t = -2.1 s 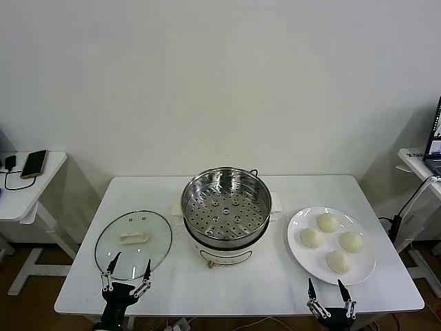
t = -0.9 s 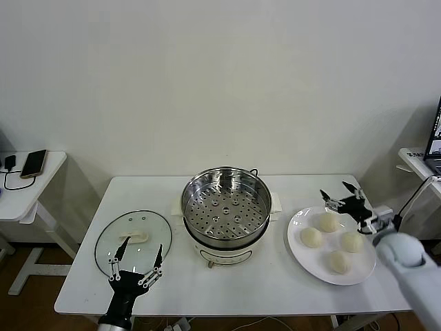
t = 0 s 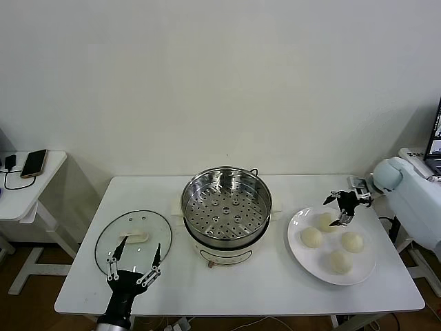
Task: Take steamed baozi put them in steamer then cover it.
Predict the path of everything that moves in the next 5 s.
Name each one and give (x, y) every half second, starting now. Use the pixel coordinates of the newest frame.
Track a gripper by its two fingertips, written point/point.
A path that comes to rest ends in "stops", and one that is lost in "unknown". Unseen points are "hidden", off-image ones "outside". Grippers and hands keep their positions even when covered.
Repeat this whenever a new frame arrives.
white baozi: (328, 223) (328, 223) (328, 220) (321, 208) (281, 172) (239, 174) (227, 187) (223, 192) stops
robot's left gripper: (125, 236)/(160, 243) (125, 237)/(159, 243) (124, 236)/(158, 242) (124, 232)/(158, 239) (123, 230)/(158, 236) (122, 228)/(157, 235) (119, 227)/(155, 233) stops
robot's right gripper: (329, 206)/(337, 227) (330, 211)/(339, 232) (328, 213)/(336, 231) (309, 181)/(322, 197) (252, 161)/(271, 171) (222, 178)/(242, 182) (215, 190)/(236, 193) (216, 179)/(240, 185) (270, 161)/(287, 180) (309, 198)/(319, 220) (314, 220)/(322, 243)

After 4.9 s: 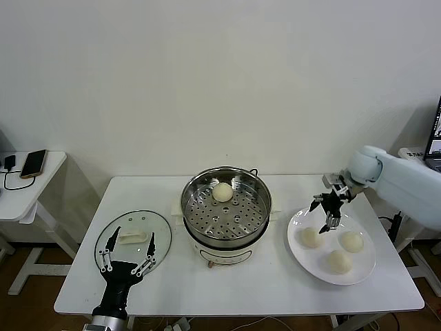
white baozi: (311, 237) (311, 237) (311, 235) (309, 226) (272, 185) (225, 195) (208, 208) (203, 214) stops
robot's right gripper: (314, 217)/(322, 240) (312, 227)/(319, 249) (311, 229)/(317, 247) (304, 205)/(311, 222) (256, 177)/(266, 193) (217, 193)/(226, 209) (203, 202)/(211, 219) (202, 198)/(213, 220) (249, 179)/(263, 201) (317, 208)/(332, 231) (334, 239)/(349, 263)

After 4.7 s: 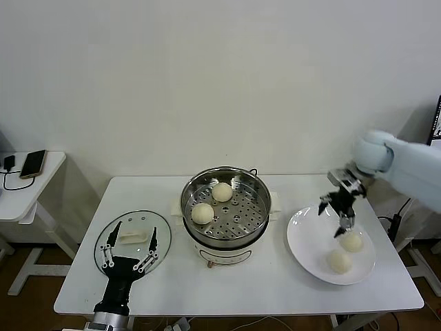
white baozi: (339, 261) (339, 261) (340, 261) (334, 248) (312, 226) (250, 191) (239, 213) (233, 226) stops
robot's left gripper: (119, 222)/(155, 227) (118, 224)/(155, 229) (118, 224)/(154, 229) (117, 223)/(154, 228) (118, 221)/(154, 227) (117, 222)/(154, 227) (115, 221)/(152, 227) (113, 221)/(150, 226) stops
robot's right gripper: (327, 223)/(342, 247) (336, 245)/(352, 269) (337, 250)/(352, 274) (335, 248)/(346, 267) (298, 195)/(312, 212) (234, 194)/(255, 202) (223, 222)/(245, 222) (222, 230)/(247, 226) (220, 218)/(247, 216) (271, 173)/(295, 190) (337, 191)/(349, 214)

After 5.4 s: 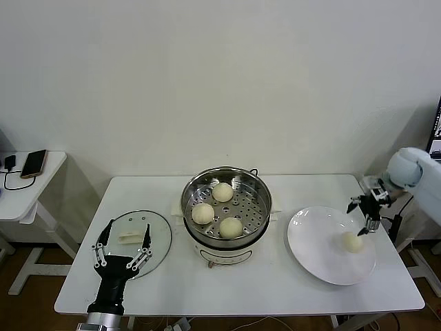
white baozi: (351, 241) (351, 241) (349, 238) (331, 213) (281, 189) (256, 192) (246, 202) stops
robot's left gripper: (110, 220)/(148, 224) (109, 220)/(147, 225) (111, 220)/(148, 225) (112, 218)/(149, 223) (112, 217)/(150, 222) (110, 216)/(149, 221) (109, 216)/(148, 221) (107, 216)/(146, 220) (105, 213)/(144, 218) (102, 209)/(140, 214) (99, 203)/(136, 210)
robot's right gripper: (352, 217)/(362, 240) (351, 228)/(359, 251) (352, 232)/(359, 249) (325, 198)/(333, 215) (271, 175)/(280, 192) (247, 188)/(257, 203) (245, 194)/(254, 209) (242, 193)/(254, 212) (225, 170)/(236, 194) (244, 90)/(230, 117) (321, 115)/(293, 125)

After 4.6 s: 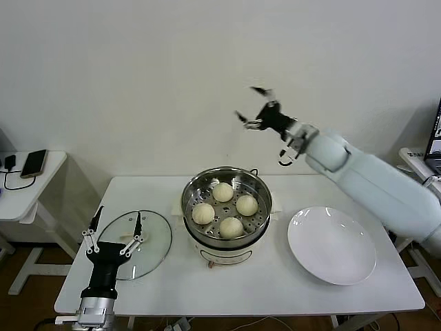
glass lid with white handle: (133, 245) (133, 245) (133, 245) (133, 245) (133, 245) (133, 245) (133, 245) (129, 234) (121, 210) (170, 192) (217, 199)
robot's left gripper: (100, 207)/(139, 213) (100, 204)/(136, 212) (106, 212)/(130, 224) (115, 218)/(126, 234) (123, 223)/(131, 239) (128, 216)/(134, 232) (132, 215)/(136, 227) (129, 218)/(130, 221) (117, 189)/(118, 191) (161, 162)/(162, 165) (217, 169)/(217, 172)
robot's right gripper: (264, 84)/(243, 108) (329, 127)/(300, 134) (352, 176)/(324, 176) (353, 198)/(325, 196) (353, 204)/(325, 202) (355, 206)/(327, 203) (356, 207)/(328, 205) (355, 206)/(326, 204) (355, 206)/(326, 203) (356, 206)/(327, 203) (359, 209)/(330, 204)

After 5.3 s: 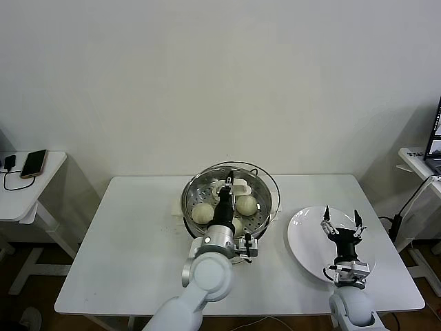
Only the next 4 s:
robot's left gripper: (230, 170)/(231, 173) (232, 172)/(232, 175) (228, 171)/(228, 174) (227, 173)/(227, 176) (227, 174)/(227, 178) (224, 171)/(225, 187) (210, 171)/(219, 193) (148, 158)/(178, 171) (121, 182)/(152, 186)
robot's right gripper: (358, 211)/(329, 206) (357, 211)/(329, 207) (356, 211)/(327, 207) (355, 210)/(326, 207) (354, 209)/(325, 206) (352, 209)/(324, 205) (350, 210)/(322, 207) (347, 219)/(319, 216) (341, 223)/(314, 221)

